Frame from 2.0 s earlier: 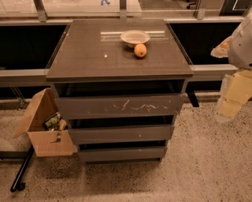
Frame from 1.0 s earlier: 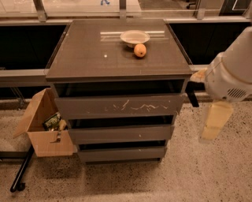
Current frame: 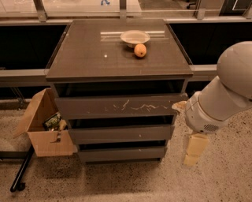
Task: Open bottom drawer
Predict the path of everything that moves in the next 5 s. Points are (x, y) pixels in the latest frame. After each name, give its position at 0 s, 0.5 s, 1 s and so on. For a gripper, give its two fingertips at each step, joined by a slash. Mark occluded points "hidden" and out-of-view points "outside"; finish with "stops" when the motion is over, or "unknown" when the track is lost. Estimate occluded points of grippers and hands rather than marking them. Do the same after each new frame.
robot gripper: (172, 107)/(188, 166) (163, 130)/(180, 186) (155, 151)/(172, 200) (150, 159)/(167, 200) (149, 159)/(166, 200) (150, 161)/(163, 200) (148, 163)/(159, 200) (141, 166)/(155, 200) (137, 165)/(153, 196) (137, 156)/(152, 186) (137, 151)/(150, 181)

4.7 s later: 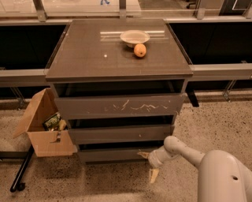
robot gripper: (137, 153)/(152, 183) (136, 150)/(148, 180) (135, 146)/(145, 176) (135, 146)/(143, 176) (133, 145)/(140, 177) (132, 145)/(137, 175) (131, 146)/(134, 171) (130, 148)/(131, 166) (129, 149)/(130, 161) (129, 151)/(130, 161) (129, 154)/(131, 166)

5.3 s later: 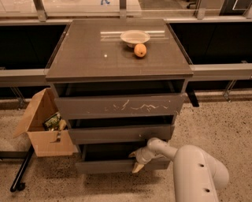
grey drawer: (122, 159) (122, 159) (122, 160) (122, 160) (122, 161) (123, 164) (123, 163) (123, 165) (123, 166) (124, 167) (124, 168)
robot gripper: (129, 156)/(133, 172) (129, 149)/(136, 177) (130, 151)/(137, 181) (131, 157)/(136, 185) (131, 161)/(134, 181) (131, 168)/(134, 181) (132, 166)/(133, 176) (132, 170)/(134, 181) (132, 172)/(133, 181) (132, 175)/(134, 185) (132, 176)/(135, 191)

